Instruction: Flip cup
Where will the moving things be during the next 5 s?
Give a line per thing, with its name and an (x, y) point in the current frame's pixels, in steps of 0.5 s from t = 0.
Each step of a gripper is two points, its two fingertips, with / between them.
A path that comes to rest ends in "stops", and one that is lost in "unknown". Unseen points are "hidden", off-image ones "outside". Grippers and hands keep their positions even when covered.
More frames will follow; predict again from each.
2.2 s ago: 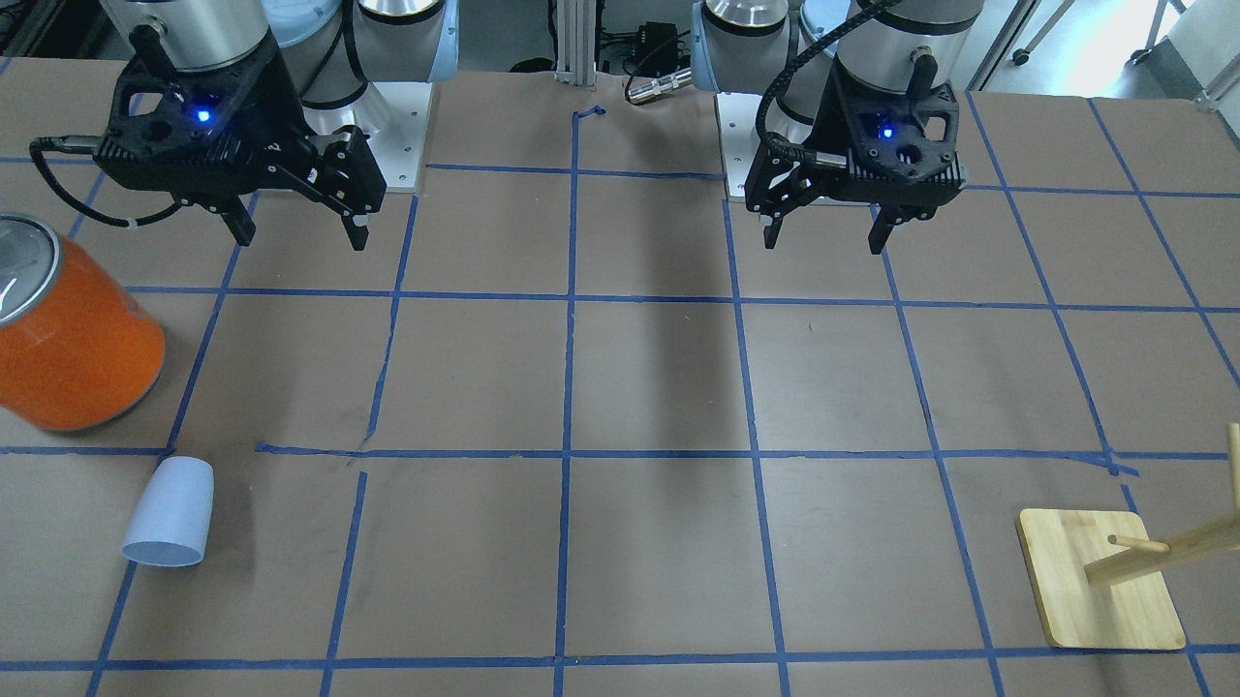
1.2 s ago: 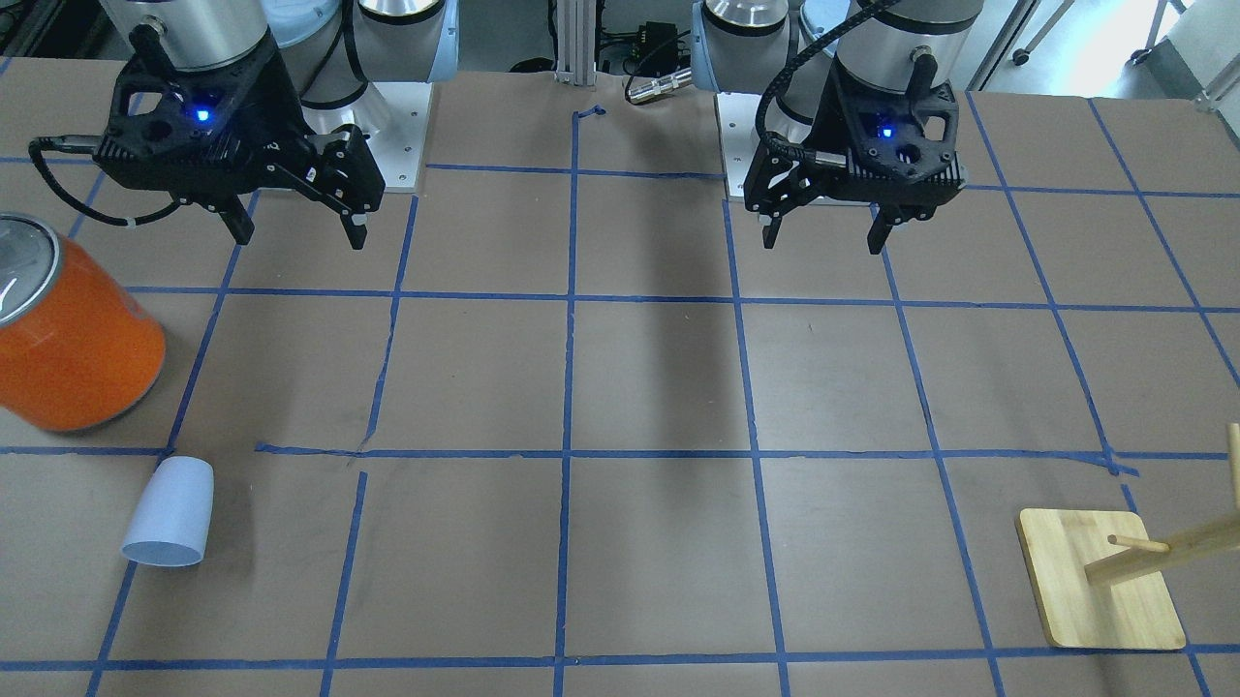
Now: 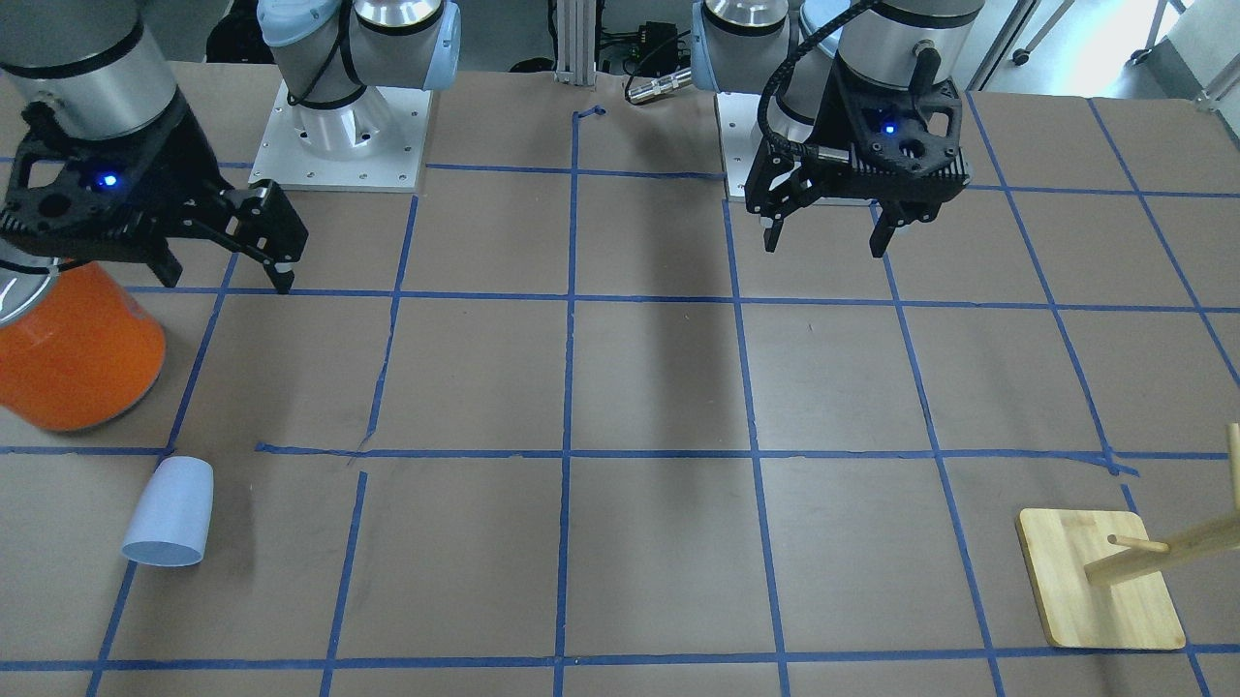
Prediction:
light blue cup: (170, 513) (170, 513) (170, 513) (170, 513) (170, 513) (179, 515) (233, 515) (384, 494) (535, 473) (589, 468) (602, 470)
robot's left gripper: (869, 252)/(773, 248) (870, 252)/(773, 247) (872, 250)/(775, 246) (872, 250)/(774, 245) (873, 252)/(774, 247) (873, 254)/(774, 249) (877, 253)/(777, 248) (887, 239)/(785, 235) (892, 233)/(791, 229) (897, 240)/(799, 237) (898, 243)/(801, 241)
robot's right gripper: (288, 285)/(184, 279) (210, 376)/(114, 376) (193, 465)/(108, 468) (199, 502)/(124, 507) (210, 518)/(139, 523) (208, 523)/(142, 528) (273, 517)/(201, 537) (452, 484)/(390, 523) (577, 446)/(541, 498) (608, 440)/(601, 495) (609, 440)/(617, 494)

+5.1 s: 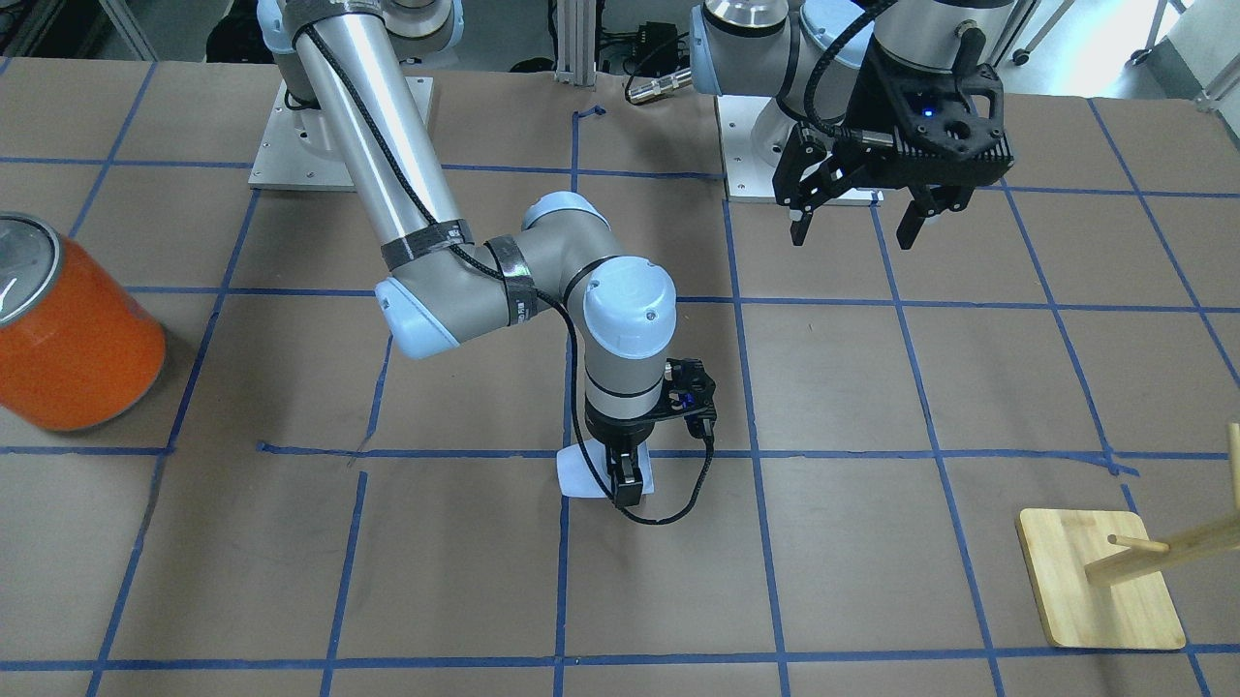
robot's left gripper: (897, 244)/(800, 242) (885, 246)/(790, 241) (872, 245)/(780, 239) (858, 268)/(773, 256) (778, 346)/(708, 325) (714, 403)/(656, 379) (676, 432)/(629, 412) (657, 458)/(615, 442) (636, 461)/(603, 447) (616, 461)/(610, 459) (602, 464)/(600, 464)
robot's right gripper: (611, 441)/(620, 494) (613, 435)/(624, 497) (606, 418)/(610, 484) (490, 332)/(455, 403) (367, 221)/(279, 272) (344, 228)/(234, 244) (338, 244)/(226, 243) (337, 244)/(226, 241) (336, 239)/(225, 236) stops

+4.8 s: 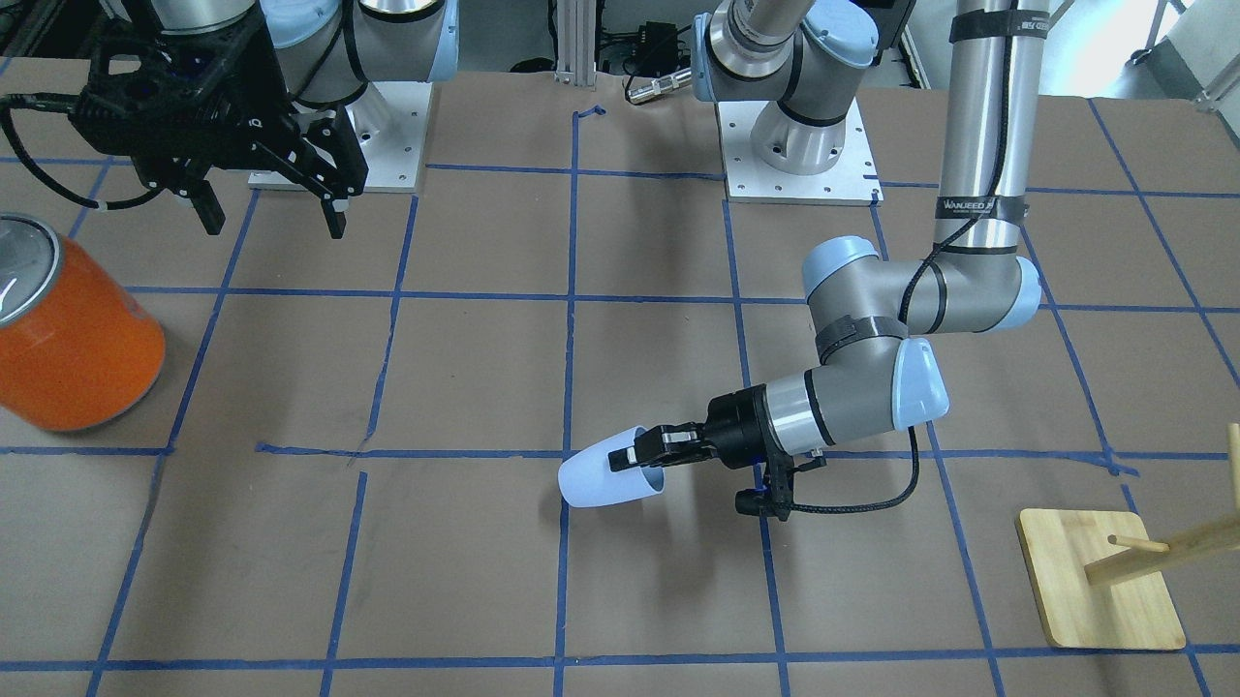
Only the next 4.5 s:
light blue cup: (610, 470) (631, 486) (724, 496) (825, 505) (858, 534) (887, 563) stops
robot's left gripper: (610, 463)/(608, 463) (618, 479)/(616, 479) (709, 484)/(705, 484) (796, 485)/(791, 485) (851, 517)/(847, 515) (863, 543)/(859, 541) (873, 540)/(866, 537) (887, 531)/(856, 516) (897, 435)/(836, 415) (897, 295)/(815, 290)

